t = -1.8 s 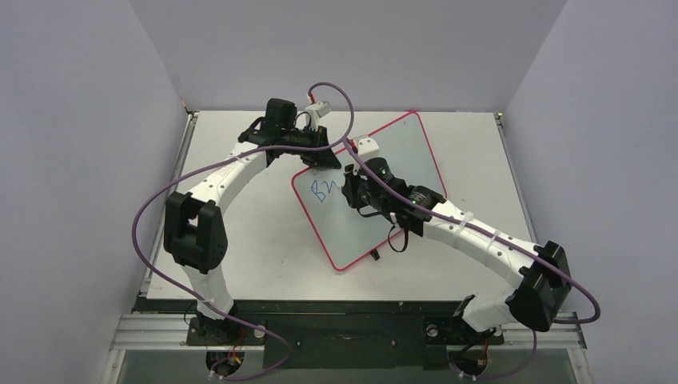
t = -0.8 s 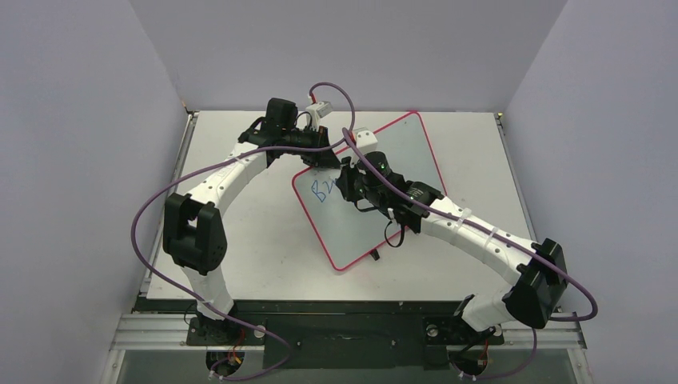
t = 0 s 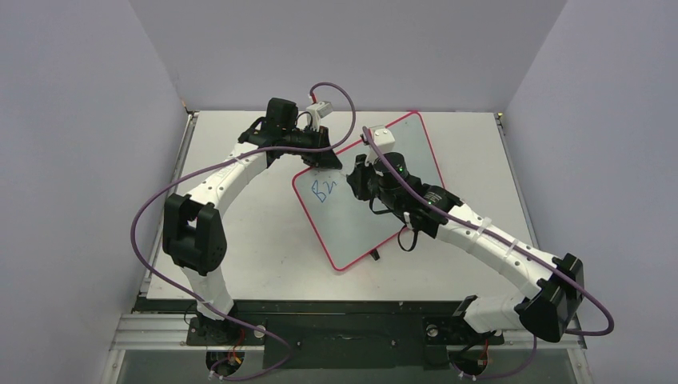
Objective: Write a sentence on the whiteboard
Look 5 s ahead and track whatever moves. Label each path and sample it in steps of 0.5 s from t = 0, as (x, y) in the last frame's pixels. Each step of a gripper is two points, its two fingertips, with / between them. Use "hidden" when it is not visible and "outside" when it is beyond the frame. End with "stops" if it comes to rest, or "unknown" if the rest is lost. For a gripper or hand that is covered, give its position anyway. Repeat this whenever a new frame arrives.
whiteboard marker: (352, 180) (351, 180) (350, 180) (349, 179) (349, 184) (351, 184) (351, 180) (351, 181) (353, 188) (353, 195) (356, 189)
robot's right gripper: (350, 178)/(353, 177) (350, 180)/(353, 179) (348, 178)/(351, 178) (345, 179)/(348, 178) (347, 184)/(349, 184) (349, 185)/(351, 184) (349, 178)/(352, 177) (349, 179)/(352, 178) (352, 189)/(355, 189) (349, 196)/(352, 196) (352, 190)/(354, 189)

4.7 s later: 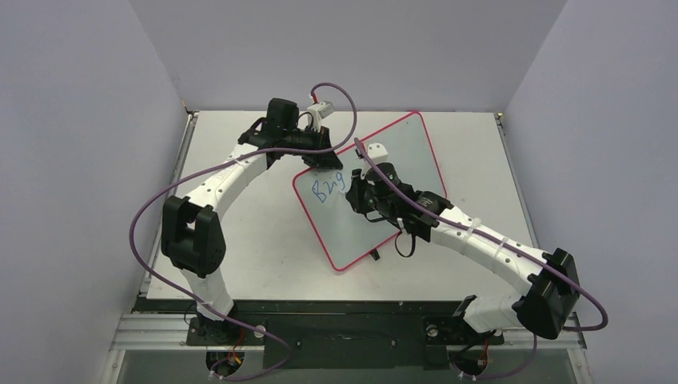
whiteboard marker: (351, 196) (359, 182) (359, 172) (356, 170) (355, 171) (357, 178) (357, 181) (356, 176) (357, 172) (360, 175) (364, 180)
robot's right gripper: (349, 195)/(351, 194) (358, 180)/(361, 179) (355, 170)/(358, 169) (353, 168)/(355, 168) (352, 169)/(355, 168) (354, 179)/(357, 179) (355, 182)/(358, 182) (353, 174)/(356, 174) (355, 171)/(358, 171) (357, 176)/(360, 176) (362, 183)/(365, 182)

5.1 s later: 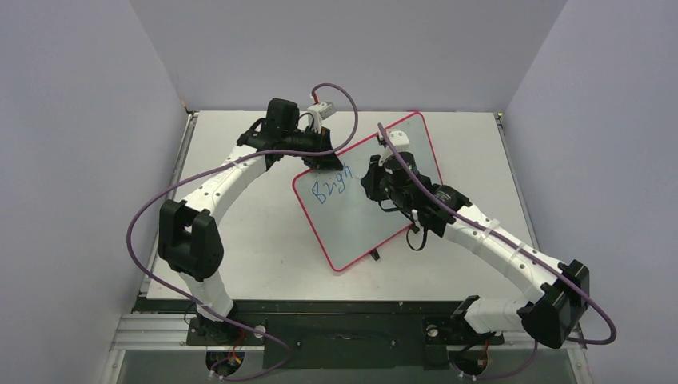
whiteboard marker: (366, 181) (364, 173) (363, 172) (368, 170) (365, 164) (362, 161) (362, 165) (366, 173) (369, 180) (372, 179) (376, 171)
robot's right gripper: (364, 181)/(367, 180) (362, 171)/(365, 170) (361, 171)/(364, 171) (366, 168)/(369, 168) (364, 164)/(367, 164) (358, 160)/(361, 160) (360, 165)/(362, 164) (364, 177)/(367, 177) (366, 183)/(369, 183) (370, 179)/(373, 178) (375, 170)/(378, 170)

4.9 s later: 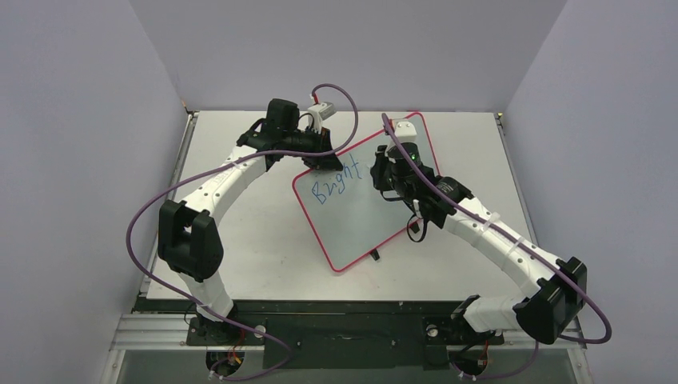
whiteboard marker: (375, 172) (381, 169) (388, 165) (392, 165) (390, 180) (383, 178) (377, 171) (376, 172) (377, 172) (377, 169) (378, 166)
robot's right gripper: (373, 171)/(376, 170) (390, 159)/(393, 159) (390, 160)/(393, 160) (389, 164)/(392, 163) (387, 180)/(390, 179) (381, 177)/(383, 176) (372, 167)/(375, 167) (372, 168)/(375, 167) (375, 179)/(378, 179) (374, 173)/(376, 172) (374, 164)/(377, 164)

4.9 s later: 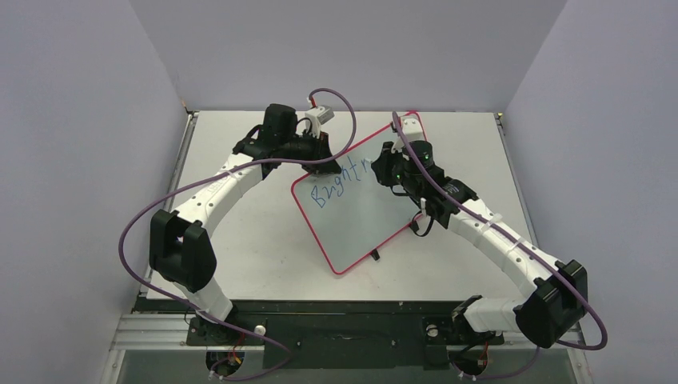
whiteboard marker: (377, 165) (380, 170) (382, 174) (386, 170) (385, 169) (385, 167) (384, 162) (380, 165) (384, 171) (394, 167) (400, 159)
robot's right gripper: (374, 165)/(377, 164) (376, 164)/(378, 164) (379, 174)/(382, 174) (384, 170)/(386, 169) (381, 169)/(384, 169) (384, 167)/(387, 167) (380, 159)/(383, 159) (377, 165)/(379, 164) (381, 171)/(384, 171) (391, 167)/(394, 167) (399, 156)/(402, 156)

